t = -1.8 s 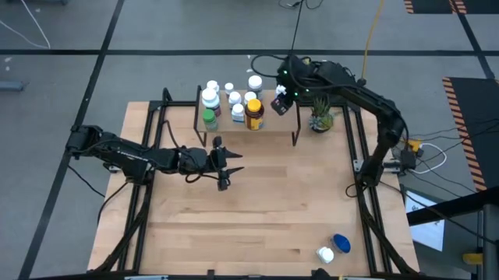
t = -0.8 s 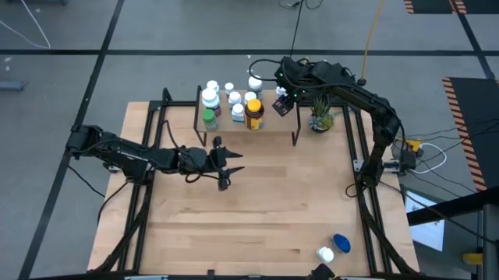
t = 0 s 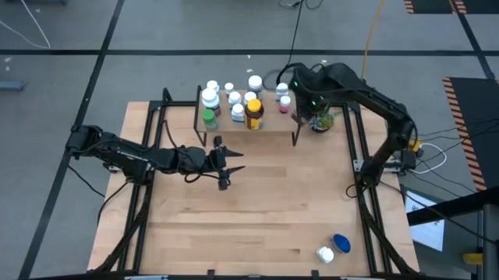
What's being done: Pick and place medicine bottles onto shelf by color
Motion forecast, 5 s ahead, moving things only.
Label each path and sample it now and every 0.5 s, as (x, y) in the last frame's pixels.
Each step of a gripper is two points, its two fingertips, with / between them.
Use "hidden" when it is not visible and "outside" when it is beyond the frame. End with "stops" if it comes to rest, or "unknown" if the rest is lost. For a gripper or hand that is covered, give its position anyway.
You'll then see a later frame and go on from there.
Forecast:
blue oval container: (340, 243) (340, 243) (340, 243) (340, 243) (339, 240) (338, 236) hidden (286, 116) stops
robot's left gripper: (244, 155)/(245, 166) (244, 161)/(245, 172) (246, 169)/(245, 180) (243, 186)/(242, 197) (242, 185)/(241, 197) (242, 182)/(242, 194) (243, 175)/(243, 186) (240, 167)/(242, 178) stops
robot's right gripper: (303, 115)/(311, 107) (322, 179)/(329, 171) (341, 230)/(348, 223) (343, 250)/(352, 240) (342, 244)/(349, 235) (337, 231)/(343, 223) (311, 167)/(314, 158) (288, 122)/(289, 112) (287, 121)/(287, 111) (287, 119)/(287, 108) (285, 118)/(285, 105)

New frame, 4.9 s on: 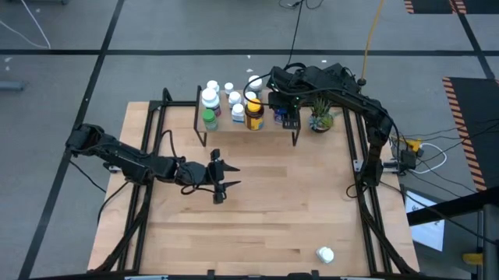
robot's left gripper: (240, 170)/(241, 181) (240, 170)/(241, 181) (240, 170)/(241, 181) (243, 175)/(244, 186) (269, 192)/(268, 207) (297, 212)/(295, 229) (315, 212)/(310, 231) (316, 231)/(308, 248) (318, 230)/(310, 248) (315, 224)/(310, 242) (314, 226)/(312, 245)
robot's right gripper: (285, 118)/(285, 106) (287, 114)/(288, 100) (283, 133)/(285, 119) (283, 167)/(285, 153) (276, 171)/(278, 157) (287, 182)/(287, 167) (291, 176)/(292, 161) (298, 180)/(299, 166) (305, 219)/(295, 203) (302, 214)/(301, 201) (331, 238)/(335, 226)

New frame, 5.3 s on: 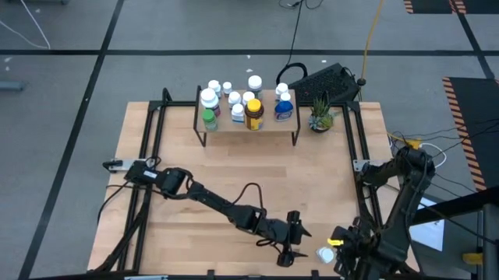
white bottle with blue label: (325, 254) (325, 254) (325, 254) (325, 250) (327, 250) (324, 249) (295, 238) (288, 230) (285, 229) (285, 227) (289, 230)
robot's left gripper: (312, 236)/(308, 256) (309, 236)/(306, 256) (308, 234)/(305, 253) (308, 234)/(305, 254) (310, 229)/(309, 248) (303, 231)/(300, 249) (301, 233)/(297, 251) (294, 221)/(292, 240) (281, 219)/(282, 237) (281, 221)/(282, 232) (284, 223)/(285, 235)
robot's right gripper: (338, 250)/(344, 238) (329, 257)/(337, 239) (328, 258)/(335, 241) (326, 259)/(332, 243) (337, 257)/(337, 238) (335, 263)/(333, 244) (307, 249)/(303, 231) (307, 251)/(304, 233) (303, 252)/(301, 234) stops

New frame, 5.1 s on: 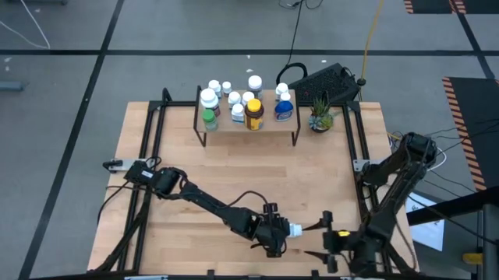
white bottle with blue label: (290, 230) (303, 259) (309, 278) (308, 278) (309, 271) (307, 251) (297, 198) (286, 144) (281, 124) stops
robot's left gripper: (285, 223)/(286, 235) (303, 259)/(299, 272) (313, 273)/outside (313, 274)/outside (314, 262)/outside (302, 229)/(299, 254) (264, 194)/(270, 216) (253, 172)/(261, 189) (257, 172)/(265, 190) stops
robot's right gripper: (304, 252)/(303, 231) outside/(322, 265) outside/(313, 273) outside outside (309, 268)/(306, 255) (297, 213)/(297, 201) (281, 140)/(284, 130) (280, 126)/(281, 117) (279, 123)/(281, 114) (279, 124)/(282, 113)

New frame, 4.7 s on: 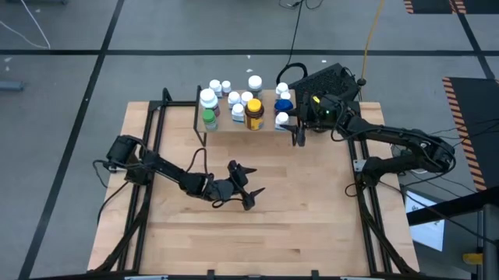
robot's left gripper: (257, 171)/(265, 188) (257, 171)/(264, 188) (256, 172)/(264, 190) (256, 174)/(262, 194) (261, 160)/(262, 166) (232, 155)/(233, 156) (204, 148)/(204, 149) (202, 152)/(202, 152) (197, 149)/(197, 149) (191, 142)/(192, 143) (190, 148)/(190, 149)
robot's right gripper: (279, 124)/(281, 114) (280, 123)/(282, 111) (283, 119)/(286, 106) (288, 135)/(288, 125) (293, 154)/(293, 153) (302, 157)/(302, 157) (309, 156)/(309, 156) (307, 159)/(307, 159) (314, 159)/(314, 159) (322, 160)/(322, 160) (323, 161)/(323, 161)

